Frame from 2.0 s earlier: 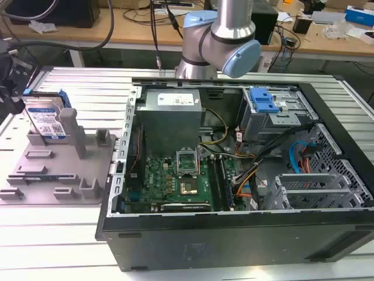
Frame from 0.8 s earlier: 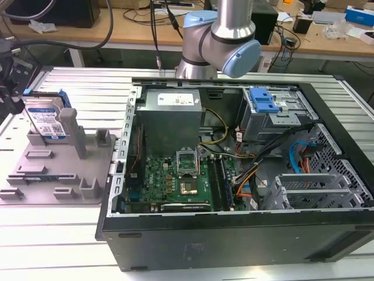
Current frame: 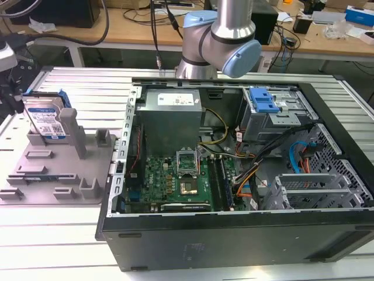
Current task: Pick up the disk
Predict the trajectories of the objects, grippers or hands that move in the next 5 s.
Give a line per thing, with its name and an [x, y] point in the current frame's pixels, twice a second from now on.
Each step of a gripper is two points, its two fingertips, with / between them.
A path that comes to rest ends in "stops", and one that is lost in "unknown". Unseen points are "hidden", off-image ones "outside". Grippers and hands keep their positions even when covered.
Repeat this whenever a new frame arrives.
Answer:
black two-finger gripper: [22, 112]/[13, 114] [24, 110]/[10, 115] [26, 109]/[7, 116] [28, 108]/[4, 117] [30, 106]/[1, 119] [29, 106]/[1, 120] [28, 105]/[3, 121] [26, 104]/[5, 121] [24, 104]/[6, 122] stops

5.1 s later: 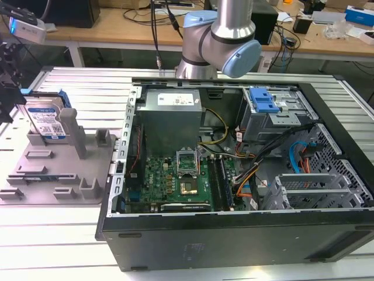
black two-finger gripper: [21, 104]/[8, 122] [22, 102]/[9, 120] [25, 99]/[13, 115] [32, 92]/[20, 107] [31, 86]/[17, 99] [29, 82]/[14, 95] [26, 81]/[11, 94] [27, 82]/[12, 94] [27, 83]/[12, 95] stops

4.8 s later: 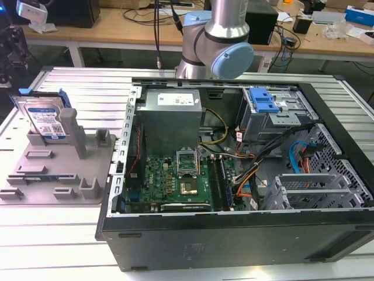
black two-finger gripper: [28, 84]/[13, 96] [29, 85]/[15, 98] [30, 87]/[17, 100] [30, 88]/[18, 102] [31, 90]/[19, 104] [32, 92]/[21, 106] [32, 93]/[22, 108] [33, 94]/[22, 109] [34, 96]/[23, 110] stops

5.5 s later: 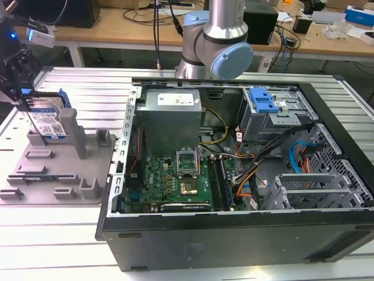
hard disk in blue caddy: [46, 117] [46, 117] [46, 117] [46, 118] [46, 118] [46, 118] [46, 117] [45, 115] [43, 108] [39, 98] [35, 87]
black two-finger gripper: [36, 98]/[25, 112] [35, 99]/[26, 112] [34, 101]/[26, 111] [32, 104]/[27, 111] [32, 104]/[27, 111] [32, 104]/[27, 111] [32, 103]/[27, 110] [30, 100]/[26, 107] [26, 93]/[21, 100] [20, 80]/[15, 87] [13, 68]/[8, 74]

